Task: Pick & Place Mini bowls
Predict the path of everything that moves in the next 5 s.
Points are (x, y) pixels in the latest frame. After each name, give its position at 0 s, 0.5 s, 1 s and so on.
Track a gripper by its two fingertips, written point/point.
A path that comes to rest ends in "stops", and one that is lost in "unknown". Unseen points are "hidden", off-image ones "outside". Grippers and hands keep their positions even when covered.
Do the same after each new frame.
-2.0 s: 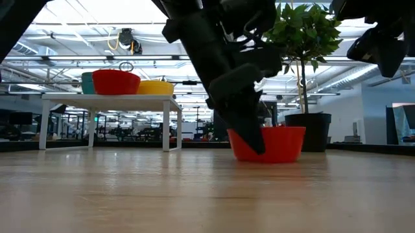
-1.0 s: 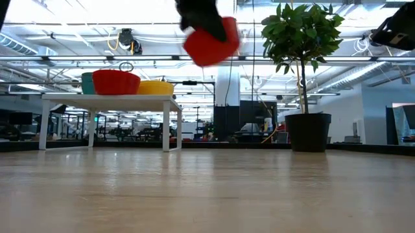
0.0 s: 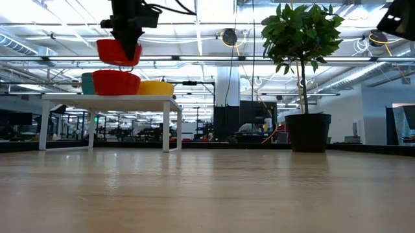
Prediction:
red mini bowl: (119, 52) (117, 55) (118, 64) (117, 70) (117, 74) (117, 79) stops
robot's left gripper: (129, 61)/(129, 61) (128, 63)/(128, 63) (131, 71)/(131, 72) (129, 77)/(130, 77) (130, 77)/(132, 77) (130, 68)/(136, 68) (148, 44)/(154, 40) (161, 29)/(167, 22) (161, 24)/(166, 16) (161, 21)/(166, 12) (174, 7)/outside
robot's right gripper: outside outside/(413, 44) (414, 17)/(394, 45) (400, 20)/(384, 45) (400, 20)/(384, 46) (404, 20)/(386, 46) outside outside outside outside (302, 140)/(302, 140)

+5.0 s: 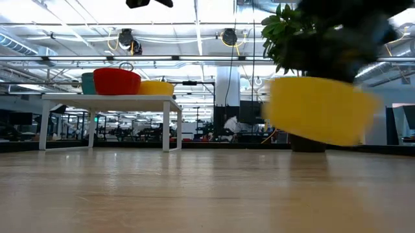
yellow mini bowl: (322, 111) (224, 125) (217, 141) (215, 143) (215, 143) (215, 143) (215, 143) (215, 143) (206, 143) (204, 115) (209, 71)
robot's left gripper: (174, 7)/outside outside outside outside (198, 3)/outside (211, 55)/(215, 42) (214, 117)/(213, 116) (214, 140)/(216, 141) (207, 149)/(207, 150) (207, 140)/(207, 140) (222, 68)/(223, 68)
robot's right gripper: (302, 140)/(302, 140) (229, 138)/(229, 138) (220, 142)/(223, 144) (233, 94)/(238, 103) (287, 52)/(286, 64) (324, 50)/(321, 62) (346, 74)/(341, 87) (353, 74)/(345, 88) (351, 80)/(343, 94) (352, 84)/(344, 99) (353, 87)/(344, 100)

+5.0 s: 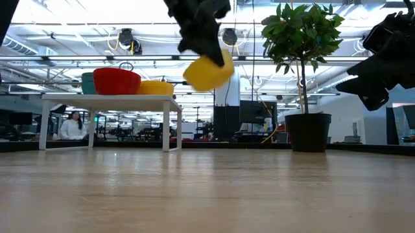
yellow mini bowl: (209, 71) (194, 63) (172, 69) (167, 73) (161, 77) (156, 82) stops
robot's left gripper: (222, 68)/(223, 68) (209, 58)/(210, 58) (187, 66)/(187, 66) (162, 71)/(162, 71) (165, 83)/(165, 83) (163, 81)/(167, 81) (155, 48)/(161, 46) (128, 5)/outside outside outside outside
robot's right gripper: (353, 87)/(344, 100) (353, 88)/(344, 100) (353, 88)/(344, 100) (353, 88)/(344, 100) (353, 88)/(344, 100) (353, 88)/(344, 100) (353, 88)/(344, 100) (353, 75)/(343, 89) (353, 45)/(343, 63) (338, 38)/(332, 55) (325, 49)/(323, 63)

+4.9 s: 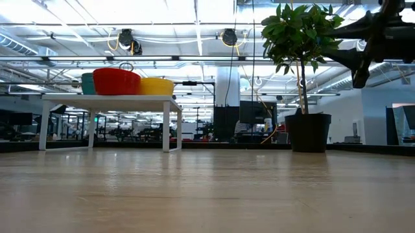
robot's left gripper: outside outside (122, 19)/(124, 5) (95, 17)/(95, 2) (107, 42)/(105, 27) (107, 73)/(106, 60) (106, 80)/(105, 67) stops
robot's right gripper: (327, 46)/(324, 61) (320, 58)/(321, 70) (320, 63)/(322, 73) stops

